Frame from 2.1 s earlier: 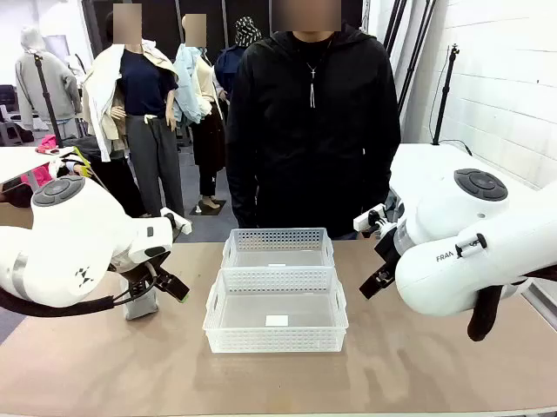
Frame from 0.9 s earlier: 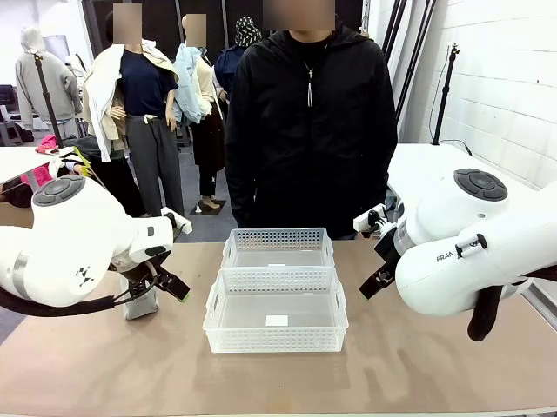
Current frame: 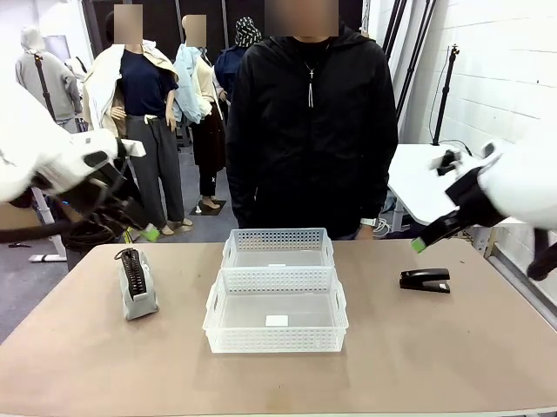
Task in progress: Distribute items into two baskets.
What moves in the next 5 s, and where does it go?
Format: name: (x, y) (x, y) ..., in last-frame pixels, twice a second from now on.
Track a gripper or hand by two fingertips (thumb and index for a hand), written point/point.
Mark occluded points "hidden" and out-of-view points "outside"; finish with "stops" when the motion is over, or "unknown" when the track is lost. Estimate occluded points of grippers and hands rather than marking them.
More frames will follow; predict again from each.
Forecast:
hand on the left: outside outside outside outside (243, 190)/(231, 195) (197, 215)/(161, 220) (197, 216)/(162, 222) (197, 217)/(163, 224) stops
hand on the right: (355, 249)/(359, 262) (355, 249)/(359, 262) (355, 249)/(359, 262) (354, 249)/(359, 262) (352, 249)/(357, 261) (347, 247)/(352, 259) (341, 248)/(345, 260) (339, 250)/(343, 262) (337, 248)/(341, 261) (339, 247)/(343, 259) (342, 244)/(347, 256)
robot's left gripper: (155, 238)/(126, 232) (77, 212)/(52, 209) (17, 211)/(1, 216) (12, 226)/(0, 233) (19, 215)/(8, 221) (17, 220)/(6, 226) (18, 219)/(6, 225) (18, 219)/(6, 226) (18, 219)/(6, 226) (64, 227)/(44, 232) (88, 208)/(63, 215)
robot's right gripper: (442, 237)/(413, 249) (487, 223)/(460, 229) (532, 221)/(506, 221) (536, 222)/(514, 220) (537, 219)/(518, 221) stops

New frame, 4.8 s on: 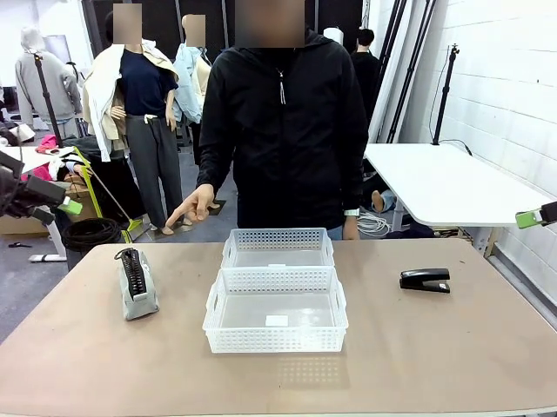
hand on the left: (200, 218)/(166, 225) (200, 218)/(166, 225) (206, 218)/(172, 225) (207, 218)/(173, 226) (207, 218)/(173, 226) (207, 218)/(173, 227) (207, 218)/(174, 226) (207, 218)/(174, 225) (210, 218)/(183, 224) (218, 216)/(206, 222) outside
robot's left gripper: (77, 213)/(54, 221) (110, 209)/(81, 213) (122, 215)/(87, 218) (130, 231)/(93, 236) (137, 248)/(100, 255) (149, 253)/(115, 263) (150, 270)/(115, 281) (152, 274)/(118, 285) (150, 278)/(128, 285) (143, 281)/(136, 283) (142, 281)/(136, 283)

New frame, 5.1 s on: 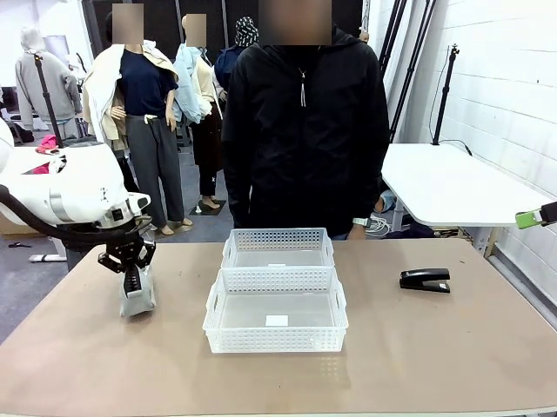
grey CAMPUS pencil case: (136, 281) (105, 252) (74, 242) (50, 239) (50, 237) (50, 236) (50, 236) (50, 236) (52, 237) (56, 238) (69, 242)
hand on the left: outside outside outside outside outside (302, 173)/(296, 180) (298, 187)/(284, 200) (294, 192)/(279, 207) stops
robot's left gripper: (142, 280)/(136, 281) (124, 255)/(118, 255) (79, 230)/(73, 231) (54, 241)/(48, 242) (54, 238)/(49, 239) (54, 238)/(49, 239) (54, 238)/(49, 239) (54, 238)/(49, 239) (54, 238)/(49, 239) (54, 238)/(49, 239) (73, 245)/(69, 245)

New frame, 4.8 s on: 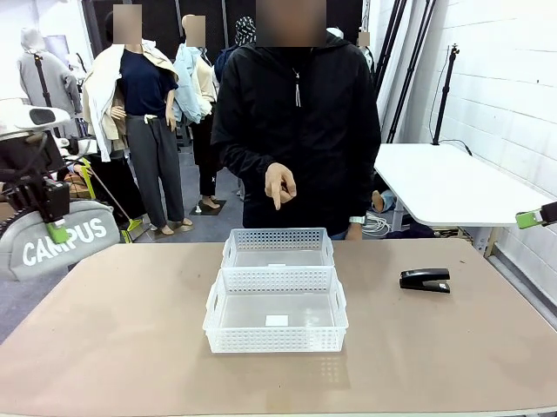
grey CAMPUS pencil case: (57, 239) (87, 246) (116, 252) (146, 258) (177, 262) (196, 267) (205, 272) (215, 276) (200, 279) (184, 281) (184, 281)
hand on the left: (294, 195)/(278, 209) (296, 195)/(279, 210) (297, 196)/(281, 211) (298, 197)/(282, 212) (298, 198)/(282, 213) (299, 196)/(281, 204) (300, 194)/(279, 188) (302, 191)/(278, 173) (298, 191)/(275, 171) (294, 192)/(272, 173) (291, 193)/(269, 174)
robot's left gripper: (60, 241)/(55, 241) (93, 250)/(89, 249) (116, 257)/(114, 256) (149, 262)/(148, 260) (177, 266)/(177, 264) (204, 275)/(203, 273) (217, 284)/(217, 281) (221, 284)/(220, 282) (192, 278)/(192, 275) (186, 286)/(186, 282) (186, 285)/(186, 282)

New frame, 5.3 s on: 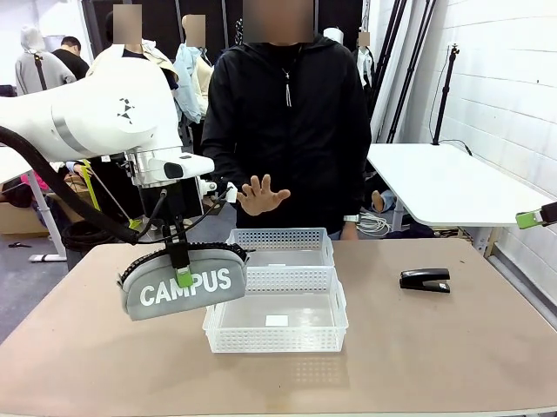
grey CAMPUS pencil case: (184, 281) (184, 281) (184, 281) (184, 281) (184, 281) (184, 281) (184, 281) (185, 278) (202, 260) (221, 243) (241, 231)
hand on the left: (290, 193)/(267, 175) (293, 188)/(271, 171) (293, 172)/(278, 164) (291, 170)/(281, 178) (291, 193)/(273, 214) (290, 192)/(274, 213) (290, 192)/(274, 212) (294, 193)/(278, 213) stops
hand on the right: (340, 247)/(345, 259) (346, 247)/(350, 259) (348, 247)/(352, 259) (347, 246)/(351, 258) (346, 245)/(350, 257) (345, 245)/(349, 257) (344, 244)/(348, 256) (346, 246)/(351, 258) (351, 247)/(356, 259) stops
robot's left gripper: (186, 285)/(186, 282) (186, 285)/(186, 282) (186, 285)/(186, 282) (186, 285)/(186, 282) (186, 285)/(186, 282) (186, 285)/(186, 282) (186, 285)/(186, 282) (188, 283)/(188, 280) (201, 264)/(201, 260) (219, 249)/(220, 246) (241, 233)/(241, 230)

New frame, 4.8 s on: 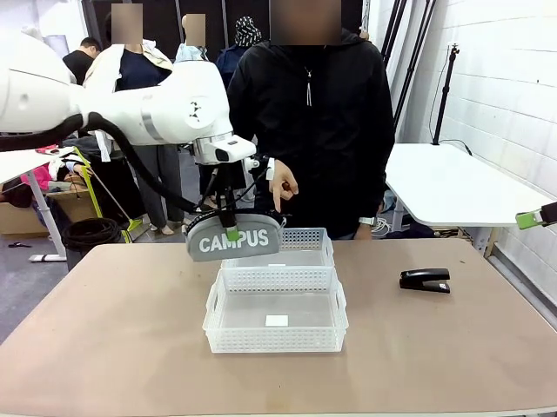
grey CAMPUS pencil case: (234, 235) (251, 225) (261, 233) (269, 241) (272, 252) (273, 260) (275, 264) stops
robot's left gripper: (233, 241)/(233, 238) (250, 228)/(251, 226) (263, 233)/(263, 230) (270, 242)/(270, 239) (271, 254)/(272, 251) (273, 265)/(274, 263) (274, 266)/(275, 263) (276, 261)/(278, 250) (275, 254)/(278, 238) stops

